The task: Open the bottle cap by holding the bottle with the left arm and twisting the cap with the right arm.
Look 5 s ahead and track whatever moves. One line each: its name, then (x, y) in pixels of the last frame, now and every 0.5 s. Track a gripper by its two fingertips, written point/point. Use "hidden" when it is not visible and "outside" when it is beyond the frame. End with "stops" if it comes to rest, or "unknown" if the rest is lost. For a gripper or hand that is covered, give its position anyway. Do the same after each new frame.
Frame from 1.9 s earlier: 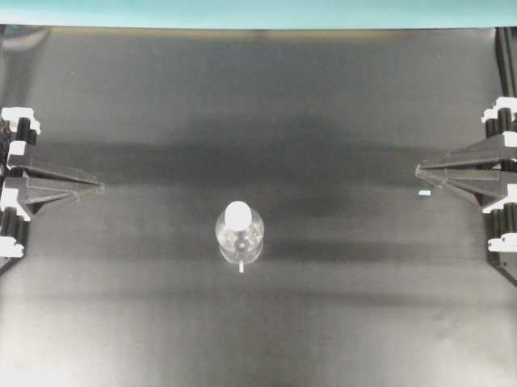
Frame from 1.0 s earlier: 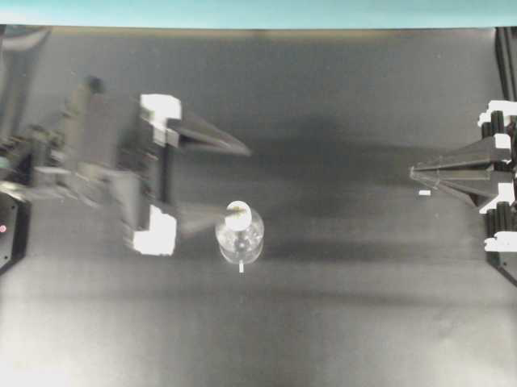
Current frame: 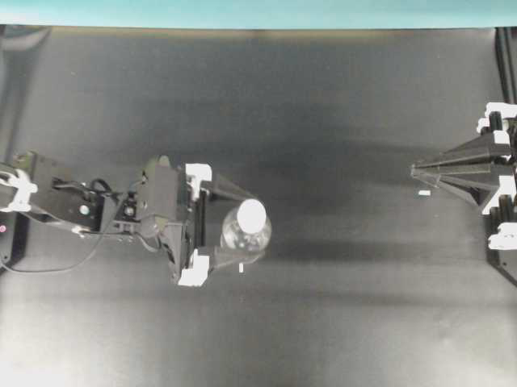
clear plastic bottle: (246, 231) (232, 230) stops
white bottle cap: (251, 215) (225, 211) (225, 212) (229, 213) (230, 213) (230, 213) (231, 213) (230, 213) (232, 213) stops
robot's left gripper: (267, 204)/(264, 259) (256, 220)/(253, 271) (255, 224)/(253, 269) stops
robot's right gripper: (422, 174)/(421, 166) (418, 180)/(418, 174) (386, 217)/(390, 187) (288, 227)/(319, 185) (210, 214)/(253, 181) (212, 221)/(251, 190) (224, 221)/(245, 201) (225, 224)/(231, 197) (241, 236)/(230, 208) (245, 229)/(229, 203) (250, 233)/(232, 203)

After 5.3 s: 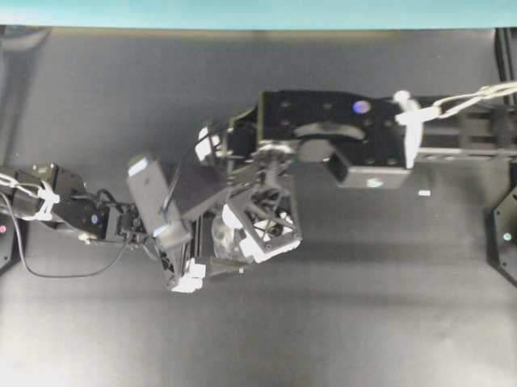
robot's right gripper: (254, 242)/(229, 187) (238, 222)/(256, 162) (222, 222)/(266, 180) (218, 227)/(261, 189) (233, 220)/(254, 200) (236, 227)/(245, 199) (242, 233)/(235, 203) (245, 234)/(229, 208) (247, 231)/(229, 205) (250, 226)/(233, 199) (262, 231)/(237, 176)

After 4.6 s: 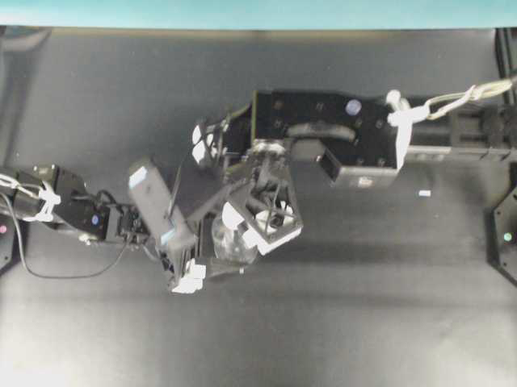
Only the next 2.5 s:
robot's left gripper: (253, 223)/(252, 267) (253, 224)/(251, 267) (253, 224)/(251, 267) (253, 223)/(252, 268) (261, 216)/(259, 268) (263, 212)/(261, 265)
robot's right gripper: (253, 230)/(228, 189) (267, 235)/(243, 179) (316, 237)/(306, 174) (341, 232)/(341, 171) (397, 228)/(393, 167) (440, 228)/(435, 171)

